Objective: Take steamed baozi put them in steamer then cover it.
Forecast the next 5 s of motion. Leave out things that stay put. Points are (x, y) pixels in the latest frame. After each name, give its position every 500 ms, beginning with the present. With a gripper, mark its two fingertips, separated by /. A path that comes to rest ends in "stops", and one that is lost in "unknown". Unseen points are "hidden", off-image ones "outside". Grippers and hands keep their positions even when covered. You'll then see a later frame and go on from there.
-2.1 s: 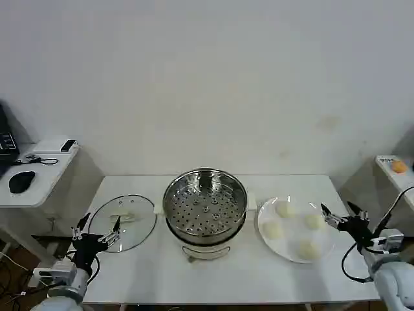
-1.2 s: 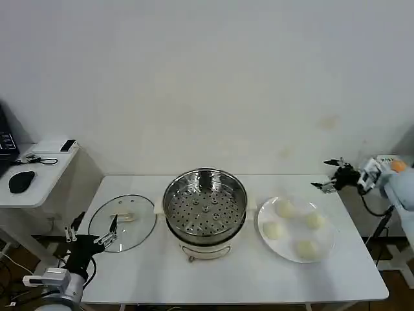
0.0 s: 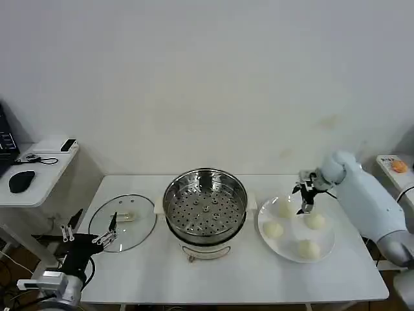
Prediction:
white steamed baozi: (285, 209) (285, 208) (284, 208) (284, 208) (280, 186) (259, 161) (231, 152) (218, 156) (213, 164) (209, 174) (206, 184)
robot's left gripper: (85, 207)/(115, 210) (86, 208)/(116, 211) (87, 209)/(117, 212) (88, 210)/(117, 214) (90, 210)/(119, 214) (90, 211)/(119, 215) (88, 215)/(117, 218) (88, 218)/(117, 221) stops
robot's right gripper: (290, 217)/(287, 200) (286, 218)/(283, 201) (286, 218)/(284, 203) (287, 214)/(285, 199) (277, 184)/(275, 169) (245, 161)/(241, 144) (227, 161)/(214, 148) (223, 165)/(206, 158) (218, 176)/(200, 171) (214, 189)/(197, 183) (212, 193)/(196, 187)

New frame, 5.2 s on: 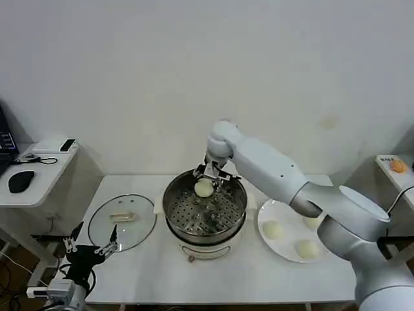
robot's left gripper: (86, 219)/(116, 222) (86, 219)/(115, 221) (88, 217)/(117, 219) (95, 214)/(124, 218) (96, 215)/(125, 218) (96, 216)/(125, 220) (95, 218)/(124, 221) (96, 221)/(123, 224) stops
robot's right gripper: (213, 194)/(194, 187) (214, 186)/(195, 178) (231, 167)/(216, 150) (283, 174)/(277, 152) (302, 209)/(297, 188) (298, 233)/(293, 213) (284, 238)/(279, 219) (275, 240)/(270, 222) (272, 240)/(269, 222) (272, 240)/(269, 224) (274, 235)/(271, 220)

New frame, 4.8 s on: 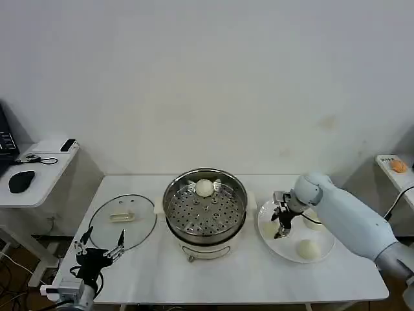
white steamed baozi: (272, 229) (276, 220) (267, 190) (231, 175) (208, 185) (187, 201) (182, 208) stops
robot's left gripper: (96, 224)/(123, 227) (98, 221)/(125, 225) (98, 220)/(126, 223) (97, 217)/(126, 220) (98, 217)/(127, 220) (100, 217)/(129, 220) (101, 217)/(130, 221) (102, 216)/(131, 220) (105, 219)/(133, 223) (111, 222)/(139, 227) (115, 224)/(142, 229)
robot's right gripper: (273, 239)/(270, 224) (274, 221)/(270, 206) (258, 190)/(254, 174) (219, 184)/(214, 168) (194, 203)/(190, 188) (182, 216)/(177, 201) (182, 219)/(176, 201) (203, 204)/(196, 184) (265, 204)/(257, 183) (303, 235)/(295, 214) (310, 249)/(301, 229)

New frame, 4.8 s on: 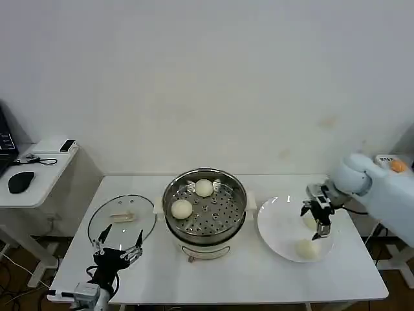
white steamed baozi: (308, 249) (308, 249) (308, 249) (307, 249) (306, 249) (307, 248) (304, 236) (283, 200) (242, 175) (212, 192) (207, 211)
robot's left gripper: (115, 223)/(142, 228) (115, 225)/(142, 230) (115, 227)/(141, 232) (112, 228)/(138, 232) (113, 229)/(139, 233) (113, 230)/(139, 234) (114, 227)/(140, 231) (116, 226)/(141, 230) (109, 230)/(135, 233) (106, 232)/(132, 234) (103, 231)/(130, 233)
robot's right gripper: (310, 245)/(301, 225) (311, 254)/(302, 235) (309, 258)/(300, 238) (310, 259)/(300, 240) (310, 262)/(301, 243) (309, 260)/(301, 244) (307, 248)/(300, 231) (275, 191)/(268, 174) (228, 185)/(215, 169) (218, 209)/(199, 200) (216, 224)/(196, 219)

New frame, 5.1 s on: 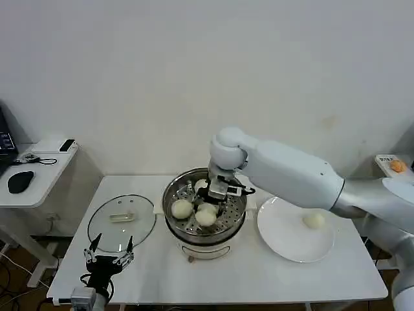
white steamed baozi: (206, 215) (204, 223) stops
robot's left gripper: (104, 231)/(131, 233) (104, 230)/(131, 232) (104, 229)/(131, 232) (109, 225)/(136, 228) (113, 220)/(140, 224) (116, 222)/(142, 226) (116, 226)/(142, 230) stops
robot's right gripper: (216, 226)/(195, 221) (213, 232)/(192, 228) (213, 226)/(191, 220) (229, 195)/(211, 179) (272, 186)/(264, 166) (299, 207)/(294, 188) (307, 222)/(301, 204) (314, 228)/(308, 210) (316, 229)/(310, 212) stops

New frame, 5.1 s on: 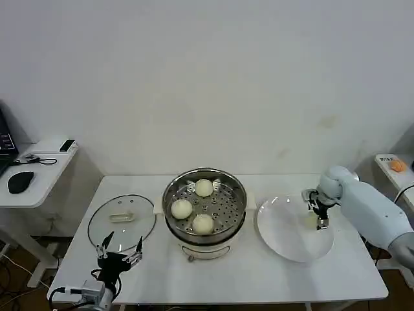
white steamed baozi: (314, 220) (314, 217) (299, 198) (261, 167) (221, 173) (217, 198) (219, 200) (220, 202) stops
robot's left gripper: (117, 230)/(142, 234) (117, 230)/(142, 234) (119, 226)/(144, 231) (116, 221)/(142, 226) (112, 216)/(138, 220) (108, 210)/(136, 214) (107, 210)/(135, 214) (109, 210)/(137, 214) (112, 211)/(139, 215) (107, 215)/(134, 217) (106, 219)/(133, 221)
robot's right gripper: (315, 231)/(308, 214) (315, 228)/(310, 213) (299, 203)/(294, 186) (251, 175)/(246, 157) (220, 190)/(214, 173) (219, 211)/(212, 194) (223, 213)/(216, 196) (225, 209)/(219, 190) (221, 173)/(220, 151) (241, 109)/(256, 88) (279, 140)/(300, 130)

